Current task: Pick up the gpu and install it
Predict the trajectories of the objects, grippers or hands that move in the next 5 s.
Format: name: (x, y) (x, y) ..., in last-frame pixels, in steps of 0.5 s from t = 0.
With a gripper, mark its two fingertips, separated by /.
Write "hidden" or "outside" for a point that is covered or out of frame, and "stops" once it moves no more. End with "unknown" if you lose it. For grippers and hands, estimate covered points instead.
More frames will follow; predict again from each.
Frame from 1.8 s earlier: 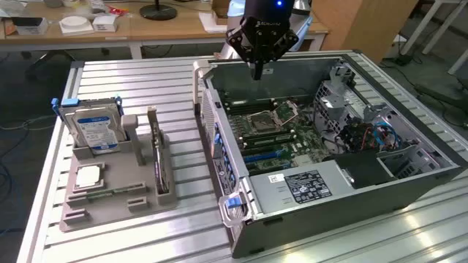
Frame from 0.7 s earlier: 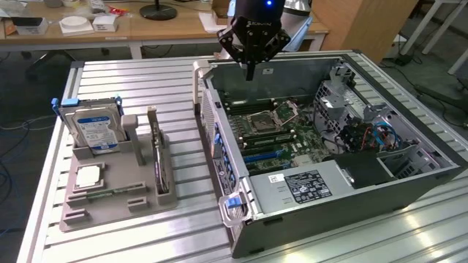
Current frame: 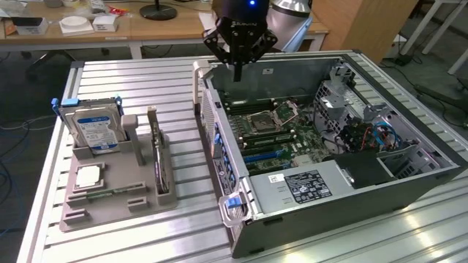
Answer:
gripper: (234, 81)/(234, 81) (224, 82)/(224, 82) (215, 82)/(215, 82) (207, 83)/(207, 83) (199, 84)/(199, 84) (191, 85)/(190, 85) (182, 86)/(182, 86) (173, 87)/(173, 87) (165, 88)/(165, 88) (156, 88)/(156, 88) (147, 89)/(147, 89)

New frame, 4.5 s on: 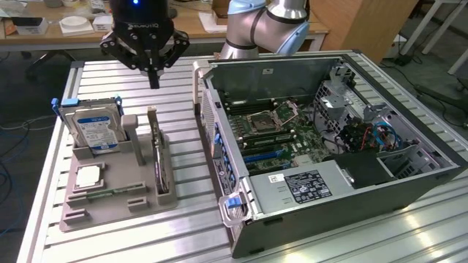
gripper: (156, 88)/(156, 88) (147, 89)/(147, 89) (138, 90)/(138, 90) (137, 90)/(137, 90) (137, 90)/(137, 90) (137, 90)/(137, 90) (140, 90)/(134, 91) (147, 89)/(126, 91) (150, 89)/(123, 91) stops

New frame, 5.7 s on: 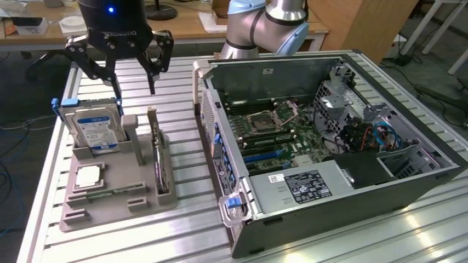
gripper: (151, 94)/(121, 98) (152, 96)/(121, 100) (152, 98)/(121, 102) (152, 99)/(122, 104) (152, 101)/(122, 105) (152, 103)/(122, 108) (153, 105)/(122, 110) (153, 108)/(123, 113) (153, 110)/(123, 115) (154, 112)/(123, 117) (154, 114)/(123, 119)

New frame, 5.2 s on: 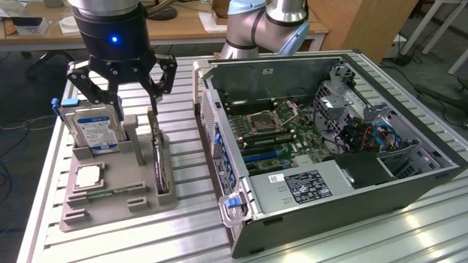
gripper: (154, 115)/(124, 120) (154, 116)/(124, 121) (156, 117)/(126, 122) (158, 118)/(128, 123) (159, 119)/(129, 124) (159, 120)/(130, 125) (161, 121)/(131, 126) (163, 121)/(133, 127) (164, 122)/(135, 127) stops

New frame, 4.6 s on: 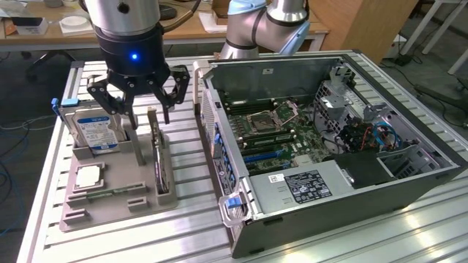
gripper: (166, 123)/(137, 128) (167, 124)/(138, 129) (169, 125)/(140, 130) (170, 125)/(142, 130) (171, 126)/(143, 131) (173, 126)/(144, 132) (174, 127)/(146, 133) (175, 128)/(147, 133) stops

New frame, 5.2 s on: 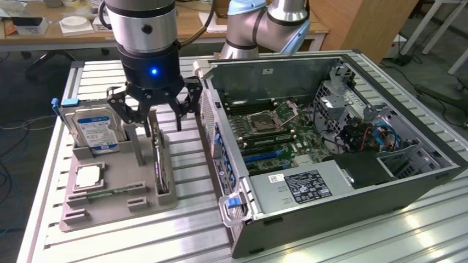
gripper: (178, 130)/(150, 136) (178, 131)/(151, 136) (179, 132)/(152, 137) (179, 132)/(152, 138) (178, 133)/(151, 139) (175, 135)/(148, 140) (175, 136)/(148, 141) (175, 137)/(148, 141) (175, 138)/(148, 142) stops

